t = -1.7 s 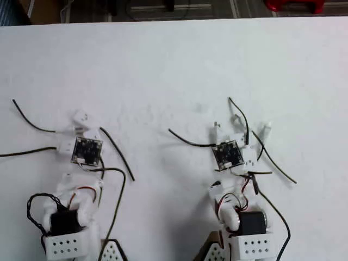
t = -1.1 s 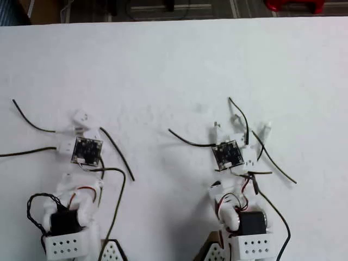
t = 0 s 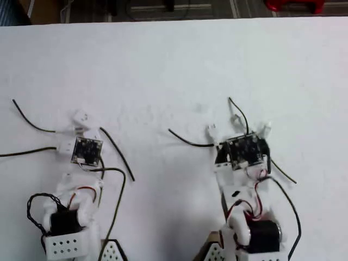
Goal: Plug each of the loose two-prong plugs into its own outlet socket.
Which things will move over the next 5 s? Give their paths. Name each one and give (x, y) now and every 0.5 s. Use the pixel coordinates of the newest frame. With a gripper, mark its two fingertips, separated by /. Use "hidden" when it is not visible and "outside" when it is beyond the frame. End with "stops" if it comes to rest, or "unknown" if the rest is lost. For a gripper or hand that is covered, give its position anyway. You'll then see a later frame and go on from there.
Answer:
white outlet socket with black cord: hidden (248, 160) (248, 160) (248, 160) (248, 160) (210, 150) (157, 137) (149, 139) (182, 131) (185, 132) hidden
white two-prong plug with black cord: (214, 134) (220, 134) (223, 134) (223, 134) (223, 134) (223, 134) (223, 134) (223, 134) hidden hidden (226, 131)
right gripper: (223, 144)/(263, 139) (266, 131)/(310, 136) (276, 132)/(318, 141) (258, 146)/(292, 152) (239, 160)/(265, 164) (202, 152)/(218, 148) (151, 143)/(165, 131) (143, 147)/(156, 132) (178, 135)/(192, 119) (196, 114)/(214, 98) (179, 137)/(194, 117)

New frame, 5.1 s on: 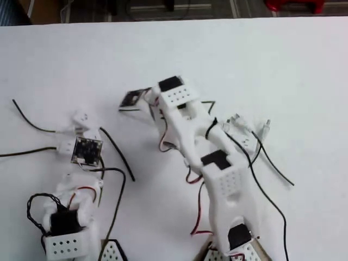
white outlet socket with black cord: hidden (187, 130) hidden hidden hidden (214, 99) hidden hidden hidden (196, 108) hidden
white outlet socket with black cord: (244, 143) (244, 143) (244, 143) (244, 143) hidden hidden hidden hidden hidden hidden (245, 153)
white two-prong plug with black cord: (225, 129) (229, 132) (227, 130) (227, 129) (232, 125) (232, 125) (231, 126) (231, 126) hidden (231, 126) (231, 126)
right gripper: (175, 142)/(189, 121) (201, 108)/(217, 89) (188, 127)/(201, 110) (183, 136)/(193, 120) (206, 106)/(216, 89) (209, 101)/(220, 82) (207, 105)/(217, 89) (198, 101)/(208, 86) (185, 103)/(196, 88) (190, 114)/(204, 102) (178, 128)/(191, 114)

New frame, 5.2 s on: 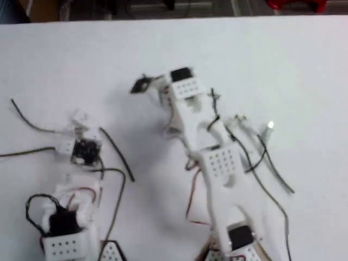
left gripper: (85, 151)/(89, 152) (85, 151)/(89, 152) (85, 151)/(89, 152) (85, 151)/(89, 152) (85, 151)/(89, 152) (85, 151)/(89, 152) (85, 151)/(89, 152) (85, 151)/(89, 152) (85, 151)/(89, 152) (84, 148)/(88, 148) (24, 132)/(31, 128)
right gripper: (172, 135)/(185, 121) (157, 149)/(167, 132) (172, 140)/(181, 124) (176, 134)/(187, 121) (178, 115)/(197, 114) (165, 125)/(186, 131) (165, 124)/(190, 130) (222, 11)/(296, 4) (270, 5)/(347, 17) (288, 5)/(347, 19) (291, 7)/(347, 19)

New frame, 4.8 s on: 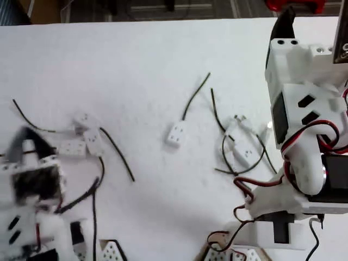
white outlet socket with black cord: (86, 121) (86, 121) (86, 121) (86, 121) (86, 121) (79, 122) (74, 122) (74, 120) (76, 116) stops
left gripper: (23, 128)/(28, 128) (26, 138)/(35, 128) (50, 142)/(59, 129) (64, 149)/(76, 146) (67, 140)/(81, 129) (63, 139)/(75, 124) (60, 140)/(70, 126) (59, 143)/(67, 131) (60, 143)/(67, 129) (61, 143)/(68, 131) (60, 142)/(64, 134)
right gripper: (291, 7)/(347, 19) (291, 7)/(347, 19) (287, 4)/(347, 14) (280, 5)/(347, 11) (278, 5)/(347, 11) (271, 4)/(347, 9) (266, 3)/(346, 8) stops

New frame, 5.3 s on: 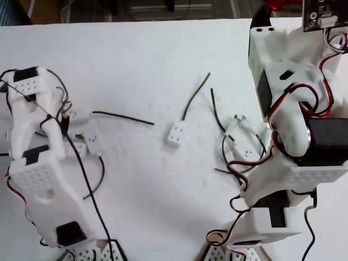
white two-prong plug with black cord: (70, 135) (70, 135) (70, 135) (70, 135) (70, 134) (70, 133) (70, 132) hidden hidden hidden (2, 24)
white outlet socket with black cord: (72, 148) (72, 148) (72, 148) (72, 148) hidden hidden hidden (66, 156) hidden hidden (66, 156)
left gripper: (61, 141)/(65, 134) (61, 140)/(68, 129) (64, 139)/(74, 125) (66, 138)/(80, 120) (66, 139)/(78, 121) (66, 139)/(76, 123) (67, 139)/(75, 124) (69, 134)/(76, 127) (66, 120)/(72, 112) (39, 82)/(42, 73) (11, 43)/(12, 34)

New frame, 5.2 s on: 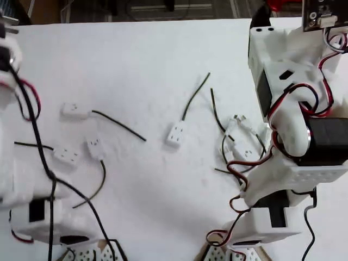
white two-prong plug with black cord: (2, 24) hidden hidden (115, 43) (185, 53) (205, 71) (200, 86) (195, 86) (191, 80) (181, 87) (170, 97)
left gripper: (0, 28)/(0, 18) outside outside (119, 41)/(123, 29) (191, 49)/(197, 38) (214, 67)/(222, 56) (208, 82)/(217, 72) (202, 82)/(211, 72) (198, 77)/(206, 67) (187, 84)/(194, 73) (176, 95)/(182, 83)
right gripper: (266, 3)/(346, 8) (222, 11)/(290, 5) (225, 64)/(260, 55) (254, 129)/(260, 122) (236, 160)/(241, 154) (219, 158)/(224, 151) (203, 136)/(209, 129) (202, 99)/(208, 93) (209, 72)/(216, 67) (217, 49)/(224, 46) (226, 27)/(232, 26)

